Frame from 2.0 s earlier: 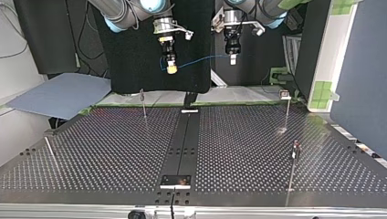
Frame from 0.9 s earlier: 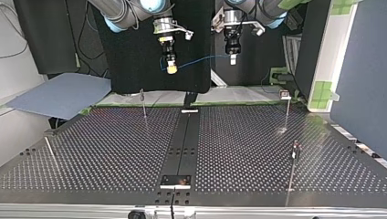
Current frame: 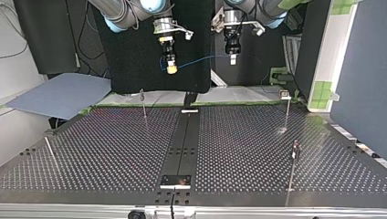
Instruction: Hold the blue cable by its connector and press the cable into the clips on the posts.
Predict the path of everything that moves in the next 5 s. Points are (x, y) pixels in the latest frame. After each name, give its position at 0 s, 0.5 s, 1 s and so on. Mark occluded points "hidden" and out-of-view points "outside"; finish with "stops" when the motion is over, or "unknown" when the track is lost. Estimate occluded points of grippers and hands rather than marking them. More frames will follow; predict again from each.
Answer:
robot's right gripper: (173, 69) (173, 69) (173, 69) (173, 69) (173, 69) (173, 69) (173, 69) (173, 69) (179, 61) (179, 57) (179, 57)

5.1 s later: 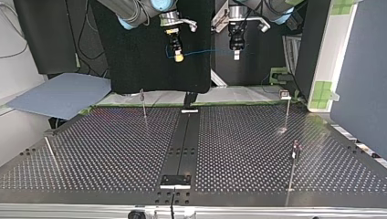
blue cable with connector: (221, 51) (222, 54) (230, 67) (237, 81) (244, 90) (252, 100) (261, 110) (270, 120) (274, 128) (279, 133) (281, 136)
robot's left gripper: (236, 58) (236, 63) (245, 76) (249, 89) (263, 95) (277, 106) (291, 119) (312, 138) (314, 142) (323, 149) (326, 152)
robot's right gripper: (179, 57) (180, 66) (188, 81) (190, 100) (184, 115) (194, 118) (201, 129) (208, 128) (212, 135) (217, 138) (217, 143)

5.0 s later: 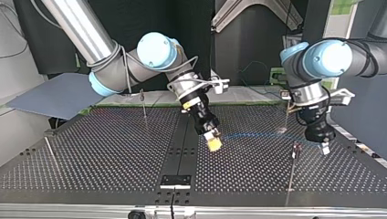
blue cable with connector: (281, 136) (282, 140) (279, 141) (276, 145) (274, 150) (273, 150) (272, 150) (272, 151) (273, 154) stops
robot's left gripper: (326, 152) (326, 159) (326, 162) (320, 161) (329, 168) (327, 169) (326, 167) (318, 162) (309, 145) (312, 138) (308, 134)
robot's right gripper: (217, 143) (215, 147) (208, 150) (197, 155) (189, 158) (187, 160) (188, 159) stops

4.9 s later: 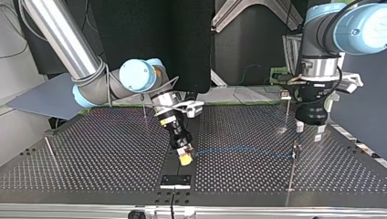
robot's left gripper: (309, 134) (303, 134) (298, 134) (298, 134) (297, 133) (292, 133) (278, 139) (275, 154) (268, 159) (264, 165) (264, 160)

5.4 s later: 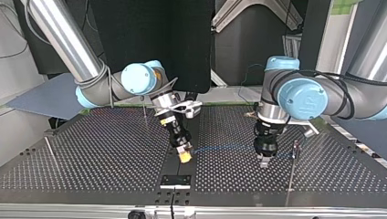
blue cable with connector: (273, 154) (273, 152) (273, 149) (272, 147) (271, 145) (271, 142) (271, 141) (270, 140) (269, 138) (267, 134) (265, 129)
robot's left gripper: (262, 161) (260, 162) (257, 155) (241, 144) (223, 132) (219, 116) (217, 97) (209, 86) (199, 82) (189, 81) (180, 74)
robot's right gripper: (188, 155) (189, 154) (183, 149) (177, 132) (174, 121) (172, 112) (167, 100) (163, 83) (159, 76) (153, 76) (147, 78)

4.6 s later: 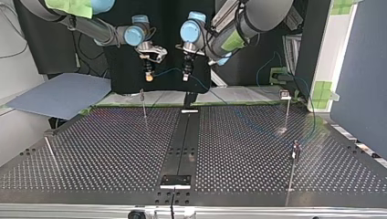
blue cable with connector: (267, 133) (265, 128) (261, 120) (255, 104) (250, 97) (248, 102) (245, 101) stops
robot's left gripper: (186, 79) (180, 75) (177, 74) (168, 77) (160, 84) (161, 82) (153, 90) (152, 93) (155, 90) (156, 91) (154, 96)
robot's right gripper: (152, 76) (145, 79) (139, 77) (127, 81) (119, 86) (118, 88) (112, 91) (109, 93) stops

